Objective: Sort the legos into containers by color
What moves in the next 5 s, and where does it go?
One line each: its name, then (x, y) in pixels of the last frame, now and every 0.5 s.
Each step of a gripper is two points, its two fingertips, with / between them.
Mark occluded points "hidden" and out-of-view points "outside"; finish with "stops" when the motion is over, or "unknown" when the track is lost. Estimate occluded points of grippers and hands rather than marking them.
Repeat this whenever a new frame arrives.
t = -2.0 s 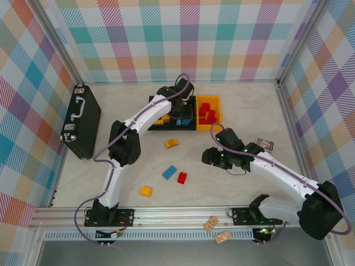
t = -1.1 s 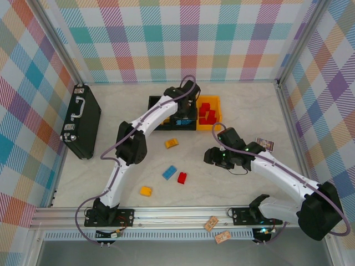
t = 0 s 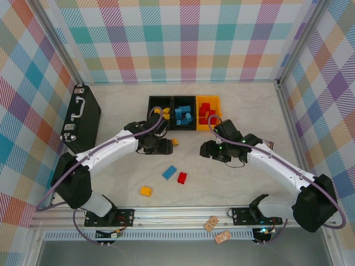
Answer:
robot's left gripper: (157, 150)/(169, 150) (159, 162)/(172, 164) (159, 168)/(172, 172) (165, 168)/(177, 173) (165, 168)/(177, 173) (167, 171)/(178, 176) (154, 167)/(166, 172) (158, 166)/(170, 171) (162, 169)/(166, 170) (177, 145)/(180, 146) (179, 122)/(182, 123)
robot's right gripper: (203, 153)/(213, 156) (200, 158)/(210, 160) (203, 163)/(213, 164) (204, 162)/(214, 164) (206, 163)/(216, 165) (207, 165)/(217, 167) (207, 165)/(216, 168) (206, 165)/(216, 168) (206, 165)/(216, 167) (206, 163)/(216, 165) (207, 162)/(216, 164)

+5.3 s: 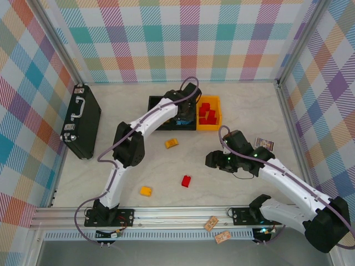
robot's left gripper: (181, 116)/(185, 116) (180, 112)/(188, 114) (171, 117)/(180, 118) (151, 144)/(163, 145) (137, 174)/(152, 173) (136, 188)/(152, 188) (142, 192)/(151, 192) (150, 175)/(159, 175) (154, 144)/(163, 144) (154, 121)/(162, 120) (157, 112)/(164, 113)
robot's right gripper: (207, 162)/(217, 165) (207, 163)/(217, 166) (205, 162)/(215, 164) (199, 159)/(209, 161) (194, 163)/(204, 163) (195, 167)/(205, 167) (195, 167)/(204, 167) (196, 166)/(205, 166) (197, 164)/(207, 165) stops

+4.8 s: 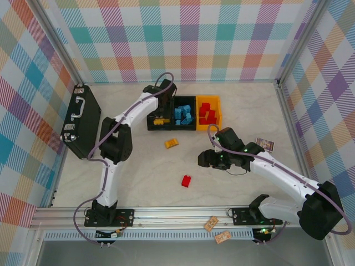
red lego brick: (186, 181) (186, 181) (186, 181) (186, 181) (184, 182) (181, 183) (189, 169) (197, 156) (203, 142) (205, 128) (206, 114)
robot's left gripper: (156, 117)/(163, 117) (154, 112)/(165, 113) (151, 114)/(163, 114) (149, 141)/(161, 140) (137, 167)/(150, 164) (135, 173)/(147, 169) (138, 174)/(149, 169) (148, 171)/(160, 167) (164, 163)/(175, 160) stops
robot's right gripper: (199, 163)/(209, 164) (200, 163)/(210, 165) (199, 163)/(209, 165) (194, 168)/(206, 169) (182, 181)/(194, 180) (176, 182)/(184, 181) (182, 180)/(188, 178) (192, 163)/(197, 162) (204, 131)/(209, 131) (206, 115)/(210, 115) (202, 111)/(211, 112)

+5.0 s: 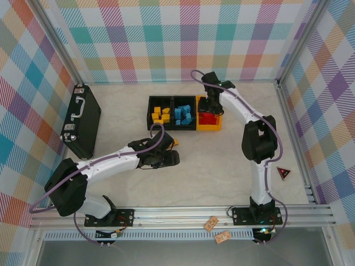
long yellow lego brick: (171, 143) (171, 143) (171, 143) (171, 143) (171, 143) (171, 143) hidden hidden (161, 112) hidden hidden
robot's left gripper: (164, 162)/(176, 160) (165, 158)/(177, 156) (161, 148)/(173, 146) (158, 143)/(176, 139) (161, 143)/(178, 139) (164, 145)/(176, 142) (161, 145)/(172, 143) (160, 133)/(171, 131) (154, 115)/(164, 113) (153, 109)/(163, 107) (152, 111)/(166, 107)
robot's right gripper: (202, 111)/(211, 112) (205, 112)/(215, 113) (205, 144)/(215, 145) (206, 158)/(218, 160) stops

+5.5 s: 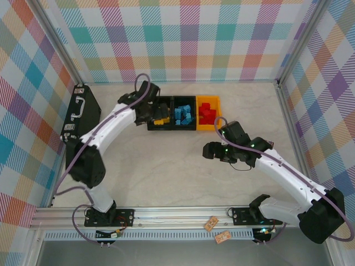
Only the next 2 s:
robot's left gripper: (145, 119)/(163, 114) (114, 141)/(135, 136) (105, 139)/(125, 135) (110, 134)/(128, 131) (110, 133)/(128, 130)
robot's right gripper: (205, 153)/(219, 156) (218, 139)/(239, 141) (242, 133)/(263, 136) (239, 129)/(257, 131) (235, 128)/(253, 128)

